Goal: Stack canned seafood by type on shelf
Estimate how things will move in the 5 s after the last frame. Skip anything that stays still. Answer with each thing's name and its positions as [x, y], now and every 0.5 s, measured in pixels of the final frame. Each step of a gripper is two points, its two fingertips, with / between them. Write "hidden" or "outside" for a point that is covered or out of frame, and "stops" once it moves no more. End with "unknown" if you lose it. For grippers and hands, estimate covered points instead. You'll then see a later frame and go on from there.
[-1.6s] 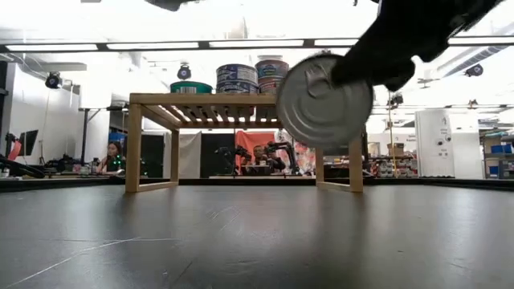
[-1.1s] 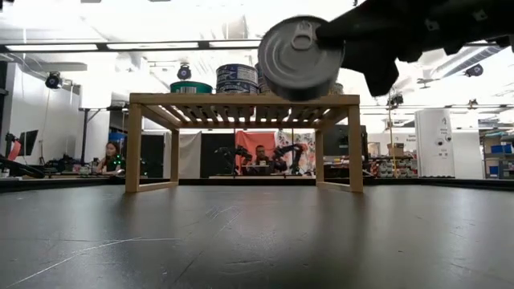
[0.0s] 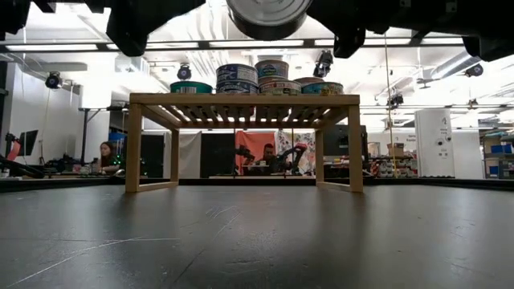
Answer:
blue can with silver lid: [269, 3] [259, 0] [258, 0] [250, 0] [240, 0] [221, 0] [212, 0] [206, 0] [217, 5] [231, 10] [241, 22]
left gripper: [215, 0]/[218, 0] [239, 3]/[239, 0] [234, 0]/[236, 0] [229, 0]/[231, 0] [225, 1]/[227, 0] [223, 6]/[223, 0] [221, 5]/[218, 0] [214, 15]/[209, 0] [211, 12]/[201, 0] [210, 4]/[193, 0] [201, 9]/[178, 11]
right gripper: [281, 0]/[289, 2] [274, 0]/[279, 0] [273, 0]/[279, 0] [269, 0]/[275, 0] [265, 0]/[271, 0] outside [241, 0]/[234, 10] [228, 0]/[224, 6] [232, 0]/[230, 7] [241, 0]/[240, 10] [247, 6]/[247, 22]

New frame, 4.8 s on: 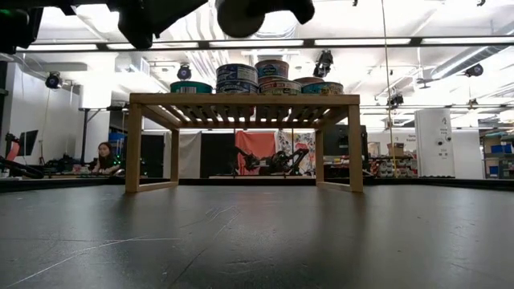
blue can with silver lid: [240, 14] [242, 35] [241, 47] [239, 51] [239, 53] stops
left gripper: [209, 0]/[189, 0] [188, 22]/[161, 28] [180, 32]/[150, 38] stops
right gripper: [247, 0]/[247, 12] [247, 16]/[247, 37] [246, 27]/[245, 50] [242, 35]/[242, 57] [242, 37]/[242, 59] [241, 37]/[240, 60] [240, 37]/[238, 60] [239, 38]/[236, 59] [239, 38]/[234, 59] [237, 40]/[230, 61] [237, 41]/[227, 60]

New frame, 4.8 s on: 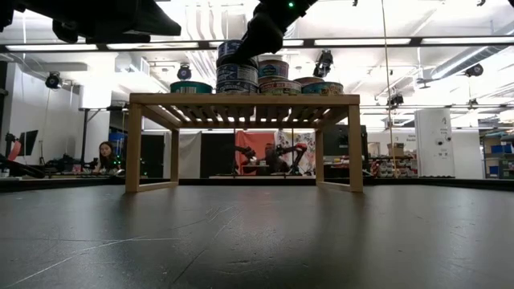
left gripper: [180, 32]/[150, 39] [180, 33]/[150, 40] [181, 30]/[151, 42] [181, 19]/[162, 17] [142, 19]/[128, 23] [76, 29]/[61, 61] outside outside outside outside outside
right gripper: [235, 40]/[225, 61] [239, 42]/[229, 59] [244, 17]/[237, 31] outside outside [341, 31]/[339, 51] stops

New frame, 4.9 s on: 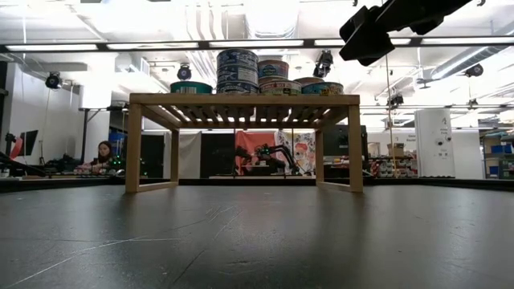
blue and pink Wild Planet can: hidden hidden [0, 181] [29, 184] [53, 186] [64, 186] [122, 186] [189, 185] [218, 185] stops
left gripper: outside outside [0, 140]/[0, 140] [72, 125]/[69, 127] [130, 113]/[124, 116] outside [91, 176]/[84, 179] [137, 152]/[131, 156] [191, 113]/[185, 118] [198, 134]/[191, 141] [193, 146]/[186, 152]
right gripper: [340, 33]/[341, 55] [341, 33]/[341, 55] [351, 36]/[359, 58] [359, 24]/[364, 42] [364, 17]/[365, 35] [357, 32]/[356, 61] [357, 34]/[357, 62] [354, 44]/[352, 71] [347, 77]/[339, 113] [310, 108]/[313, 136] [279, 119]/[295, 155]

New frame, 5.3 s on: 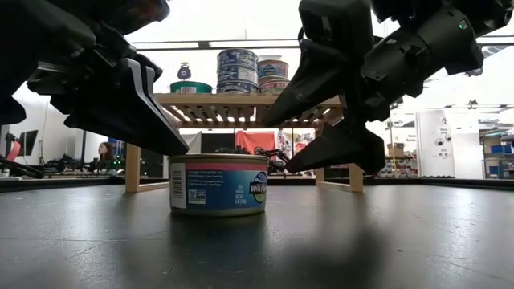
blue and pink Wild Planet can: [218, 185] [217, 184] [212, 184] [206, 181] [199, 178] [196, 176] [194, 172] [193, 165] [189, 165] [176, 159] [207, 138]
left gripper: [189, 149]/[182, 154] [185, 150]/[178, 155] [185, 149]/[178, 155] [180, 150]/[173, 156] [175, 151]/[168, 156] [171, 151]/[165, 157] [167, 153]/[160, 159] [163, 158]/[156, 166] [161, 161]/[153, 169] [160, 162]/[152, 170] [155, 81]/[149, 88]
right gripper: [263, 123]/[286, 168] [256, 120]/[282, 169] [258, 128]/[284, 176] [253, 126]/[281, 174] [249, 124]/[277, 172] [243, 115]/[269, 167] [239, 114]/[264, 166] [214, 118]/[239, 173] [169, 135]/[219, 190] [168, 143]/[211, 177] [213, 127]/[243, 154]

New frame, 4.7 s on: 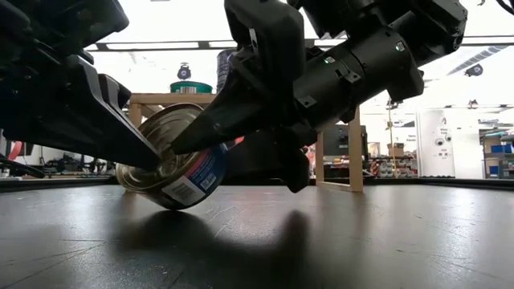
blue and pink Wild Planet can: [173, 157] [230, 125] [257, 75] [268, 51] [269, 43] [277, 24] [267, 6] [253, 4] [236, 2] [221, 0] [213, 0]
left gripper: [161, 161]/[153, 169] [151, 28]/[146, 34] outside outside [222, 0]/[213, 0] [240, 24]/[233, 0] [243, 26]/[237, 0] [235, 18]/[234, 0] [228, 12]/[228, 0] [220, 8]/[221, 0] [212, 2]/[212, 0]
right gripper: [173, 149]/[211, 176] [239, 112]/[263, 139] [270, 54]/[281, 98] [284, 27]/[288, 78] [288, 20]/[288, 73] [297, 3]/[292, 56] [285, 0]/[281, 35] [271, 0]/[270, 33] [278, 0]/[275, 38] [288, 0]/[283, 43] outside

